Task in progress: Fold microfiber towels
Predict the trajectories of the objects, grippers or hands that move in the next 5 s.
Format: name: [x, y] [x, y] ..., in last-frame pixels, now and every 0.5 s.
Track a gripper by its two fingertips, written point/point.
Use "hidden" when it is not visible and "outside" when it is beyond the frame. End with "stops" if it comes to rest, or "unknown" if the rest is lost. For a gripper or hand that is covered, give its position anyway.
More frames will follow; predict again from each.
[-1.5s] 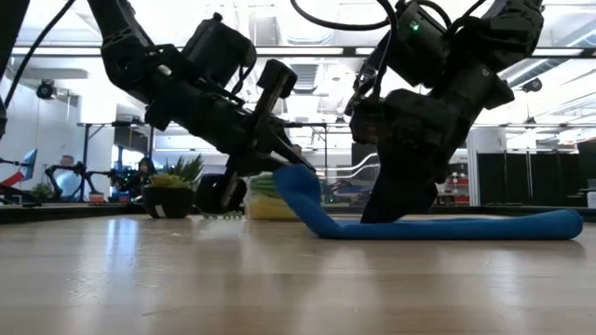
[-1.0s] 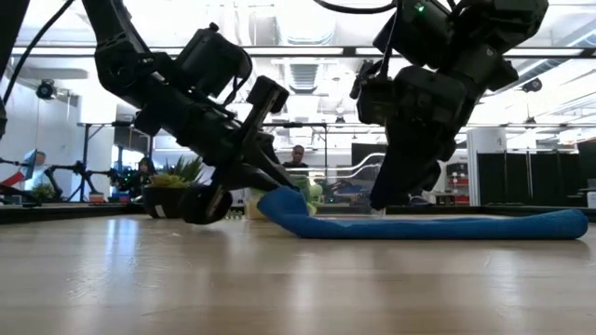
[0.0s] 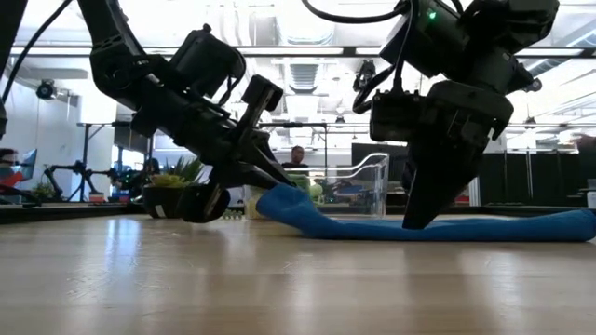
blue microfiber towel: [419, 223] [400, 215] [381, 206] [390, 203] [388, 197] [362, 198] [349, 200] [340, 201] [331, 202] [337, 200] [343, 198]
robot's left gripper: [291, 189]/[291, 189] [280, 170]/[280, 170] [274, 149]/[274, 149] [332, 132]/[332, 132] [337, 117]/[337, 117] [302, 115]/[302, 115] [289, 128]/[289, 128] [292, 127]/[292, 127] [289, 134]/[289, 134] [290, 133]/[290, 133] [300, 115]/[300, 115]
robot's right gripper: [407, 238]/[407, 238] [385, 132]/[385, 132] [447, 123]/[447, 123] [421, 132]/[421, 132] [362, 193]/[362, 193] [330, 215]/[330, 215] [320, 200]/[320, 200] [296, 221]/[296, 221] [296, 207]/[296, 207] [282, 232]/[282, 232] [344, 157]/[344, 157]

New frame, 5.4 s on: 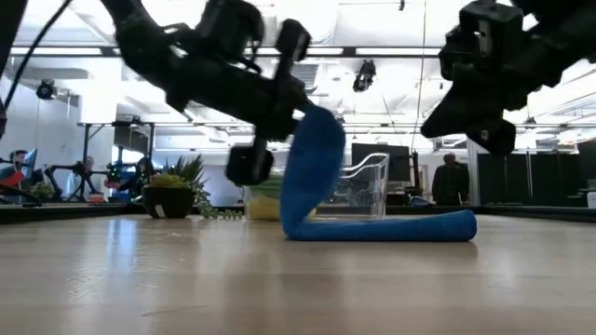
blue microfiber towel: [352, 199] [387, 204] [403, 211] [405, 213] [407, 215] [409, 217] [412, 221] stops
robot's left gripper: [340, 128]/[340, 128] [399, 148]/[399, 148] [389, 144]/[399, 113] [326, 144]/[336, 120] [330, 153]/[330, 152] [339, 201]/[339, 201] [328, 216]/[328, 216] [324, 219]/[324, 219] [332, 188]/[332, 188] [313, 171]/[313, 171] [231, 191]/[237, 179]
robot's right gripper: [424, 136]/[424, 136] [447, 140]/[447, 140] [446, 138]/[446, 138] [434, 147]/[434, 147] [384, 187]/[384, 187] [393, 205]/[393, 205] [426, 215]/[426, 215] [456, 206]/[456, 206] [442, 172]/[442, 173] [435, 162]/[435, 162] [436, 160]/[436, 160]

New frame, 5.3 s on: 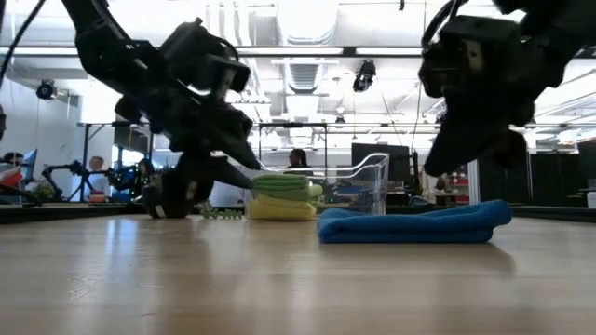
blue microfiber towel: [415, 224] [415, 224] [415, 224] [415, 224] [415, 224] [420, 225] [432, 225] [440, 225] [389, 186] [352, 139] [332, 108]
robot's left gripper: [249, 183]/[255, 170] [294, 185]/[299, 170] [313, 178]/[318, 163] [298, 206]/[312, 173] [290, 229]/[320, 199] [316, 253]/[351, 222] [326, 265]/[336, 257] [346, 212]/[347, 212] [351, 120]/[352, 120] [343, 70]/[343, 70] [322, 53]/[322, 53]
robot's right gripper: [429, 175]/[429, 175] [440, 184]/[440, 184] [462, 203]/[462, 203] [444, 194]/[444, 194] [431, 188]/[432, 188] [427, 184]/[427, 185] [433, 171]/[433, 172] [450, 153]/[450, 153] [453, 148]/[453, 148] [459, 159]/[459, 159] [460, 160]/[460, 160]

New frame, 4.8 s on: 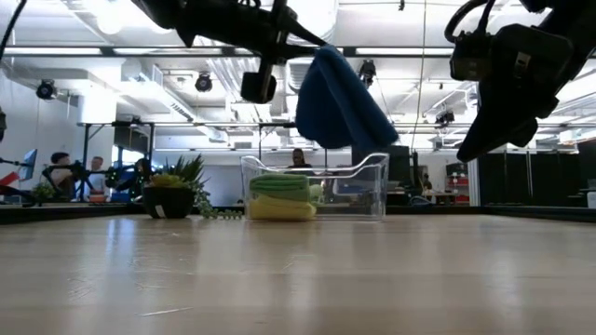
blue microfiber towel: [341, 104] [319, 114] [333, 145] [299, 175] [293, 163] hidden hidden hidden hidden hidden [340, 7]
robot's left gripper: [330, 51]/[330, 51] [310, 70]/[310, 70] [321, 104]/[321, 104] [264, 156]/[264, 156] [272, 136]/[272, 136] [284, 54]/[284, 54] outside outside outside outside outside
robot's right gripper: [460, 160]/[460, 160] [461, 160]/[461, 161] [461, 161]/[461, 161] [462, 162]/[462, 162] [457, 154]/[457, 154] [405, 59]/[405, 59] outside/[385, 9] outside outside outside outside

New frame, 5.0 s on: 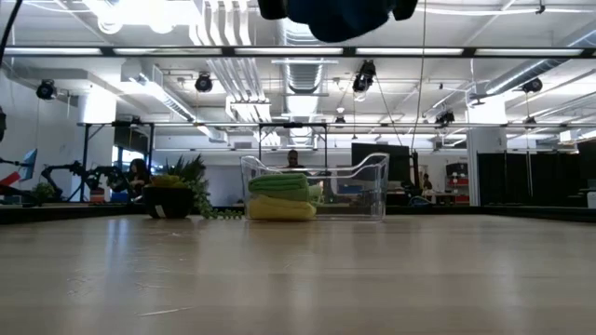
blue microfiber towel: [340, 7] [342, 7] [345, 6] [356, 9] [403, 25] [406, 62] [429, 174] [446, 200] [456, 204] [461, 208] [466, 213]
robot's left gripper: outside outside outside outside outside outside [231, 7]/[231, 7] [201, 47]/[201, 47] [275, 19]/[275, 18] [283, 95]/[283, 95] [293, 178]/[293, 178]
robot's right gripper: outside outside outside/[324, 17] [335, 8]/[335, 9] [396, 33]/[396, 34] [400, 60]/[400, 61] [419, 186]/[419, 187] [464, 226]/[462, 238] [460, 136]/[453, 164] [524, 93]/[494, 120] [549, 218]/[522, 208]

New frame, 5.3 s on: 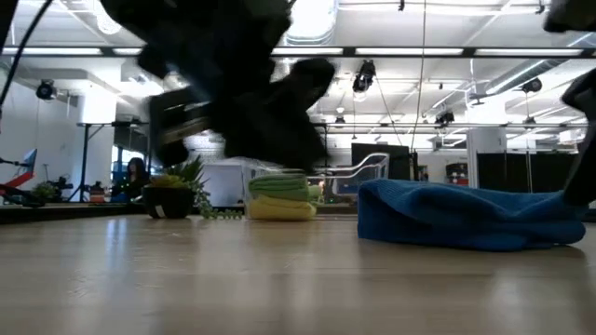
blue microfiber towel: [468, 216] [468, 216] [469, 216] [476, 216] [447, 180] [445, 170] [458, 156] [461, 130] [445, 125] [437, 128] [438, 130]
robot's left gripper: [330, 161]/[316, 169] [398, 169]/[374, 198] [420, 158]/[400, 197] [422, 177]/[412, 198] [419, 99]/[419, 99] [417, 101]/[417, 101] [431, 71]/[431, 71] [431, 58]/[431, 58] [421, 48]/[421, 48] [416, 58]/[416, 58] [412, 47]/[412, 47]
robot's right gripper: outside/[573, 201] [573, 188]/[556, 183] [561, 158]/[549, 159] [561, 155]/[550, 158] [533, 61]/[526, 84] [508, 54]/[503, 88] [474, 85]/[479, 108] [479, 114]/[482, 128] [460, 110]/[470, 124] [410, 92]/[431, 104] [423, 103]/[446, 107]

